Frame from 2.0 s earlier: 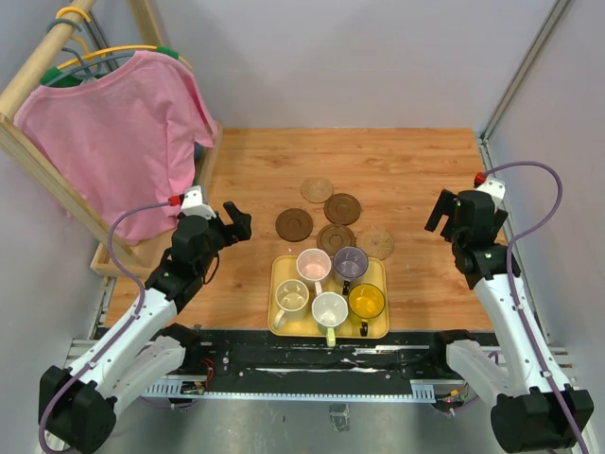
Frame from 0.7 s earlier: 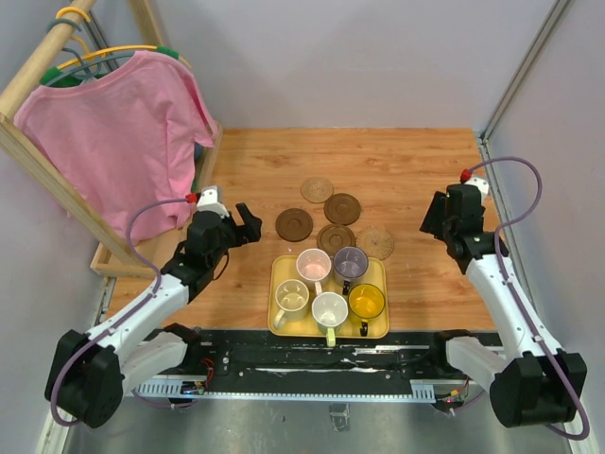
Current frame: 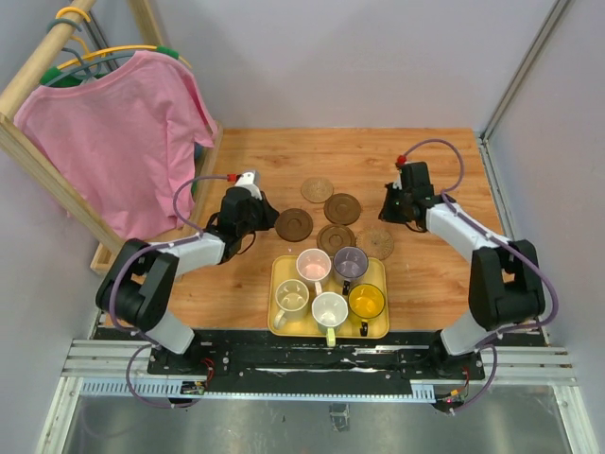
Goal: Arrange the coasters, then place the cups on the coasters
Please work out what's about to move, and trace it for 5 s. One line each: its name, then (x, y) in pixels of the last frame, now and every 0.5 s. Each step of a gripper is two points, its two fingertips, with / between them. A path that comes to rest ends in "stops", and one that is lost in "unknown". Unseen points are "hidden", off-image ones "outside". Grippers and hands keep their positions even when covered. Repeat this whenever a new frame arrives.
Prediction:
dark brown wooden coaster: (294, 224) (294, 224) (294, 224) (288, 222) (268, 210) (268, 203) (268, 203) (268, 203) (268, 203) (271, 201) (272, 200)
dark brown wooden coaster: (342, 208) (342, 208) (343, 207) (345, 204) (345, 204) (345, 204) (345, 204) (345, 204) (345, 204) (347, 197) (348, 194)
dark brown wooden coaster: (336, 240) (336, 240) (340, 239) (364, 232) (393, 213) (389, 198) stops
light woven coaster: (375, 243) (375, 243) (379, 243) (399, 246) (416, 250) (416, 250) (416, 250) (416, 250) (416, 250) (416, 250) hidden
robot's left gripper: (278, 213)/(278, 213) (295, 217)/(295, 217) (299, 228)/(299, 228) (283, 220)/(283, 220) (269, 197)/(269, 197) (276, 184)/(276, 184) (277, 178)/(277, 178) (273, 202)/(273, 202) (277, 202)/(277, 202) (284, 191)/(284, 191) (283, 190)/(283, 190)
robot's right gripper: (379, 217)/(380, 217) (336, 223)/(336, 223) (335, 237)/(336, 237) (370, 232)/(371, 232) (393, 208)/(394, 208) (389, 191)/(390, 192) (386, 178)/(387, 178) (349, 198)/(350, 198) (344, 204)/(345, 204) (349, 192)/(349, 192) (342, 180)/(343, 180)

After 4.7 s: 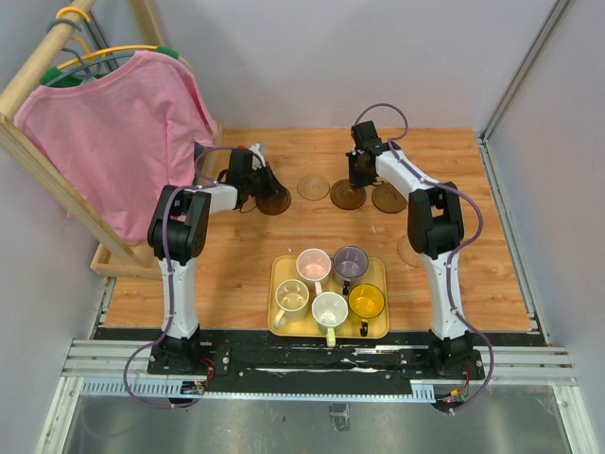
light woven coaster: (313, 187) (313, 187) (312, 189) (309, 196) stops
robot's left gripper: (285, 190)/(285, 190) (280, 193)/(280, 193) (275, 196)/(275, 196) (273, 200)/(273, 200) (274, 197)/(274, 197) (273, 195)/(273, 195) (277, 183)/(277, 183) (277, 193)/(277, 193) (274, 208)/(274, 208) (274, 217)/(274, 217) (274, 218)/(274, 218)
robot's right gripper: (352, 188)/(353, 188) (322, 177)/(323, 176) (311, 188)/(312, 187) (310, 198)/(311, 197) (307, 202)/(308, 201) (307, 201)/(308, 201) (311, 182)/(313, 181) (349, 177)/(350, 177) (351, 190)/(352, 190) (348, 195)/(349, 195) (343, 201)/(344, 201)

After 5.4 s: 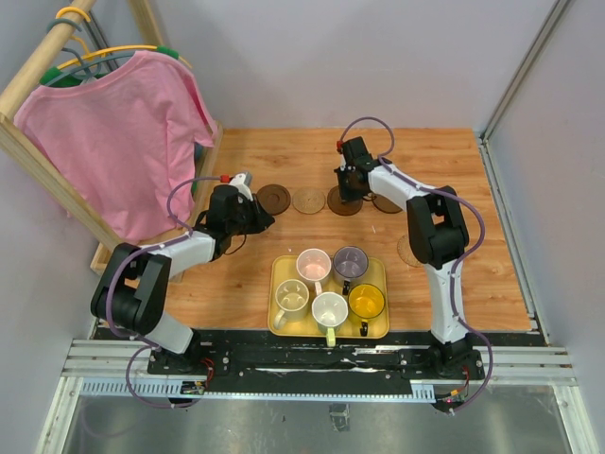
light woven coaster: (416, 250) (416, 250) (416, 250) (416, 250) (416, 250) (416, 250) (416, 250) (416, 250) (416, 250) (416, 246) (420, 218)
robot's right gripper: (343, 202)/(344, 202) (350, 185)/(351, 185) (388, 189)/(389, 189) (390, 197)/(391, 197) (386, 200)/(387, 200) (379, 202)/(379, 202) (379, 202)/(380, 202) (389, 184)/(390, 184) (416, 238)/(421, 238) (413, 255)/(419, 257) (419, 227)/(425, 229)

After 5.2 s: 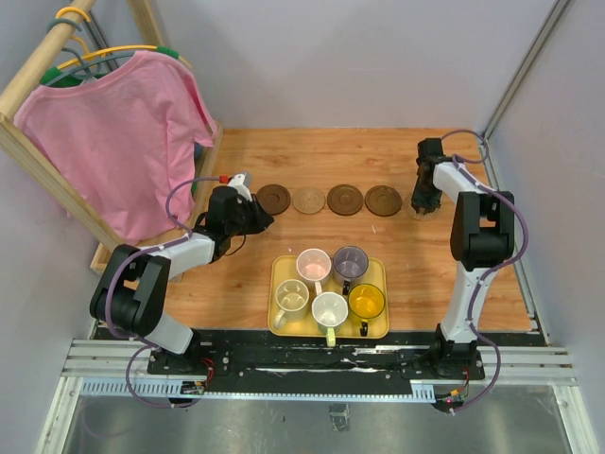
robot's left gripper: (273, 218)/(273, 218) (273, 219)/(273, 219) (273, 219)/(273, 219) (271, 210)/(272, 210) (258, 204)/(274, 203) (243, 207)/(268, 205) (227, 217)/(253, 213) (226, 235)/(252, 230) (228, 238)/(255, 234) stops
robot's right gripper: (418, 212)/(423, 214) (417, 207)/(423, 208) (418, 208)/(423, 210) (423, 193)/(429, 195) (419, 194)/(439, 199) (423, 209)/(457, 220) (432, 226)/(466, 240) (404, 254)/(439, 262) (365, 266)/(398, 264) (338, 278)/(369, 268) (340, 283)/(371, 273)

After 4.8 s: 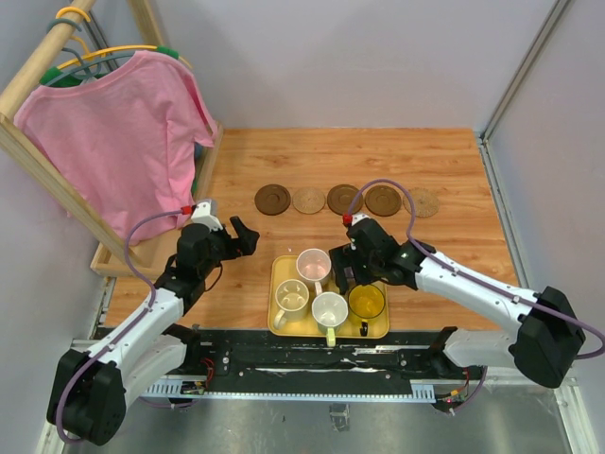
purple mug: (350, 267) (351, 267) (353, 267) (353, 265) (356, 258) (377, 239) (409, 211) (429, 192) stops
robot's right gripper: (337, 283)/(368, 272) (346, 284)/(377, 274) (353, 284)/(374, 277) (356, 287)/(366, 284) (359, 285)/(364, 284) (373, 258)/(378, 256) (418, 218)/(423, 217) (429, 208)/(434, 209) (422, 208)/(427, 208) stops

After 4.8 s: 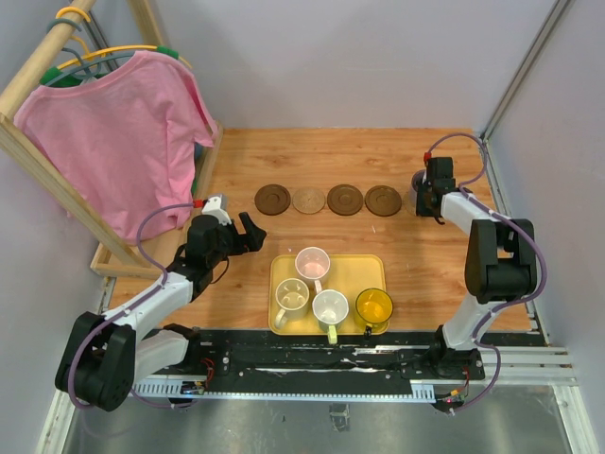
yellow mug with black handle: (373, 309) (373, 309) (373, 309) (373, 309) (373, 309) (373, 309) (373, 309) (373, 309) (373, 308) (367, 298) (360, 282)
robot's right gripper: (422, 211)/(426, 212) (421, 213)/(426, 213) (421, 213)/(425, 214) (417, 216)/(429, 218) (421, 214)/(434, 216) (409, 224)/(439, 230) (371, 274)/(404, 271) (364, 301)/(397, 296) (387, 303)/(394, 303) (385, 293)/(387, 292) (371, 271)/(379, 267)

